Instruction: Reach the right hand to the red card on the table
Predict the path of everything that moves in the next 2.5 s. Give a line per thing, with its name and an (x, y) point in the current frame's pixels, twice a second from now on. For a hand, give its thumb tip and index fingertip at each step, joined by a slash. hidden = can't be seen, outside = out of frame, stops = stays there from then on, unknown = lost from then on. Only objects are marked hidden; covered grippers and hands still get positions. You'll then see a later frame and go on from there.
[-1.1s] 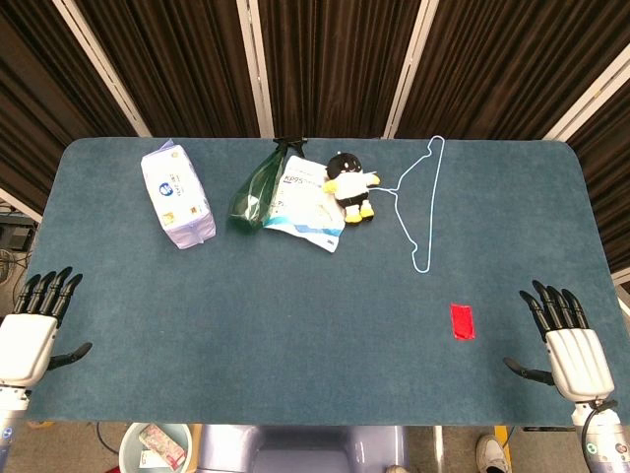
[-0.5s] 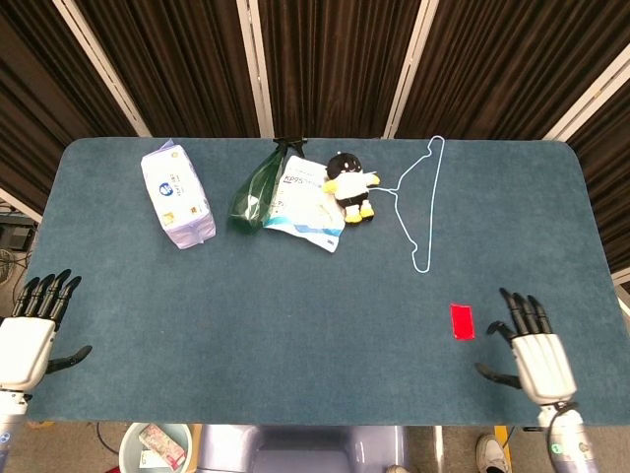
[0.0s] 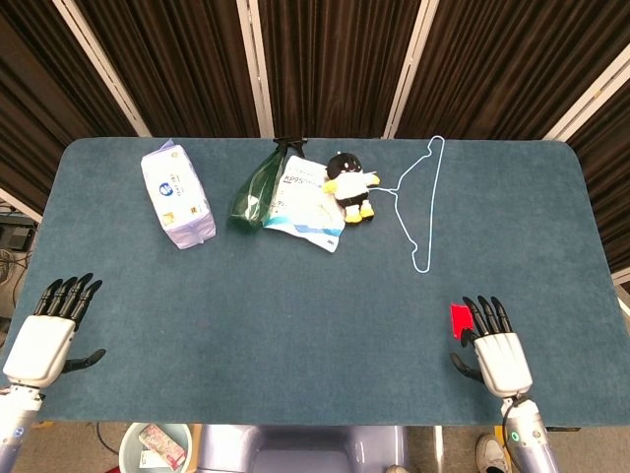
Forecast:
right hand: (452, 355)/(464, 344) (449, 349)/(458, 337) (451, 343)/(460, 331) (454, 338)/(463, 327) (453, 334)/(460, 330) (459, 326)/(463, 324)

